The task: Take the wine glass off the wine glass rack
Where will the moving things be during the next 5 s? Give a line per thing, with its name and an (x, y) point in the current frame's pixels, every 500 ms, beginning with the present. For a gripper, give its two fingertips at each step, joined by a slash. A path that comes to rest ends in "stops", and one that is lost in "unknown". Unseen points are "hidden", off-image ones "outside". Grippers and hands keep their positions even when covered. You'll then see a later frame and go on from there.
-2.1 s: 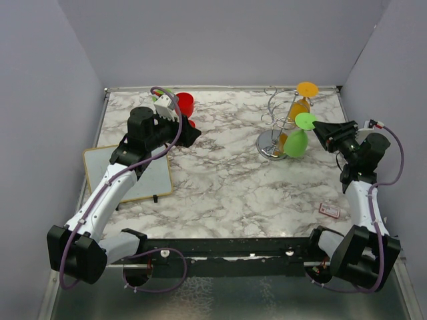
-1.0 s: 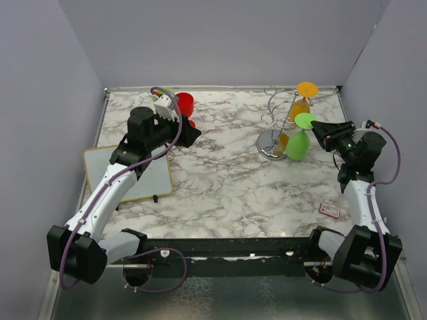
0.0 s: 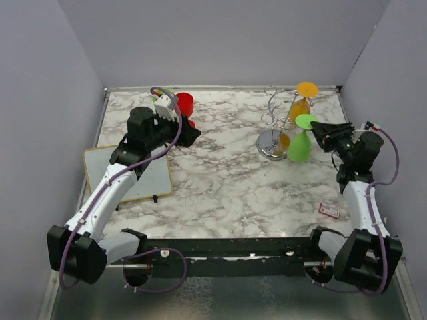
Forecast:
green wine glass: (301, 141) (306, 141) (302, 138) (306, 137) (314, 140) (339, 133) (315, 92) (279, 82) (243, 127) (219, 154) (208, 161)
robot's left gripper: (186, 126)/(201, 131) (186, 126)/(201, 132) (186, 126)/(201, 132) (186, 126)/(201, 132) (186, 126)/(201, 132) (186, 126)/(201, 132) (186, 126)/(201, 132) (184, 127)/(199, 132) (177, 123)/(192, 124) (182, 136)/(196, 136) (182, 149)/(195, 151)
robot's right gripper: (311, 123)/(311, 126) (312, 122)/(312, 124) (313, 123)/(313, 124) (318, 123)/(317, 125) (324, 126)/(324, 127) (341, 120)/(341, 121) (328, 91)/(329, 91) (287, 116)/(288, 115) (262, 153)/(262, 153) (236, 181)/(236, 180) (229, 183)/(229, 183)

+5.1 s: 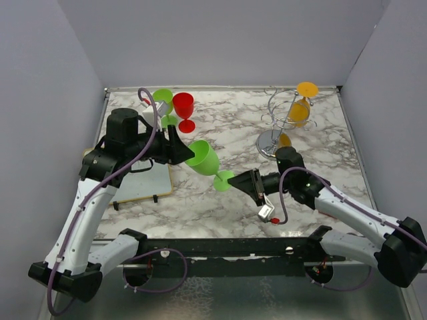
green wine glass: (206, 163) (203, 165) (201, 167) (198, 167) (191, 151) (193, 142) (214, 125) (213, 118) (208, 116) stops
robot's left gripper: (183, 151)/(194, 154) (188, 159)/(193, 160) (189, 164)/(190, 164) (185, 162)/(185, 162) (170, 145)/(171, 145) (180, 138)/(181, 138) (202, 119)/(203, 119) (203, 111)/(204, 111) (197, 111)/(199, 111) (194, 107)/(206, 108) (187, 101)/(205, 103)
robot's right gripper: (228, 183)/(228, 183) (225, 185)/(225, 185) (225, 188)/(224, 187) (229, 196)/(222, 179) (224, 174)/(231, 145) (252, 90)/(278, 82) (270, 106)/(297, 105) (285, 98)/(315, 102) (281, 99)/(313, 101) (278, 96)/(310, 97) (281, 73)/(311, 75)

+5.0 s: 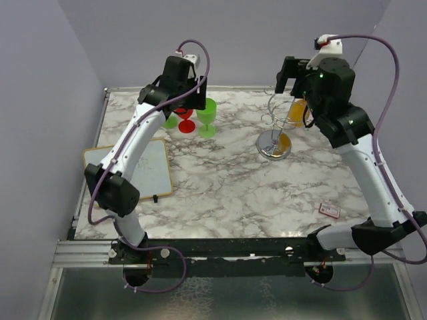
robot's left gripper: (187, 101)/(205, 103) (195, 122)/(213, 128) (197, 114)/(217, 123) stops
robot's right gripper: (280, 74)/(310, 76) (317, 77)/(331, 92) (316, 86)/(319, 103) (314, 89)/(315, 101) (313, 90)/(313, 98) (311, 94)/(310, 99) (311, 93)/(310, 98) (311, 93)/(311, 97) stops

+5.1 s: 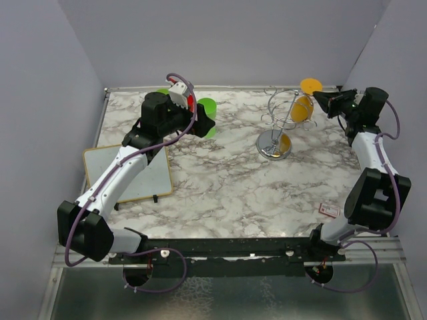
orange wine glass: (304, 103) (312, 97) (319, 89) (324, 66) (296, 47) (240, 75) (207, 121) (205, 137) (206, 140) stops
robot's left gripper: (195, 114)/(214, 122) (194, 114)/(214, 122) (194, 114)/(214, 122) (195, 114)/(214, 122) (194, 115)/(214, 122) (158, 108)/(184, 112) (154, 113)/(180, 113) (164, 115)/(189, 112) (173, 116)/(194, 112) (184, 133)/(205, 133) (192, 137)/(212, 135)
robot's right gripper: (314, 93)/(314, 94) (319, 88)/(319, 89) (324, 86)/(324, 86) (329, 67)/(329, 67) (301, 59)/(301, 59) (254, 95)/(255, 94) (222, 153)/(222, 152) (224, 169)/(224, 168) (223, 172)/(223, 171) stops

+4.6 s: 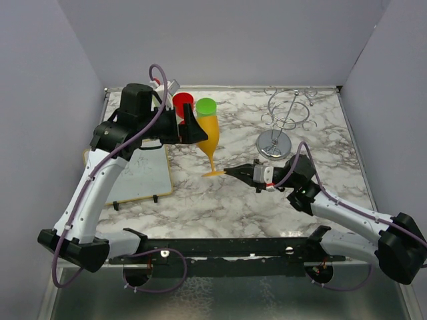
orange wine glass: (207, 141) (207, 143) (206, 144) (204, 144) (202, 143) (197, 139) (194, 139) (205, 135) (208, 135) (208, 136) (204, 137)
robot's left gripper: (187, 136)/(207, 136) (195, 138)/(214, 136) (198, 139)/(218, 138) (197, 138)/(216, 136) (195, 136)/(213, 135) (188, 130)/(206, 131) (184, 131)/(202, 136) (197, 124)/(215, 131) (199, 123)/(217, 132) (197, 124)/(217, 134) (190, 126)/(212, 134)
robot's right gripper: (223, 171)/(223, 170) (223, 174)/(223, 172) (222, 174)/(222, 173) (222, 173)/(222, 172) (222, 173)/(223, 168) (225, 171)/(229, 154) (250, 134)/(270, 116) (265, 129)/(289, 114) (270, 129)/(296, 113) stops

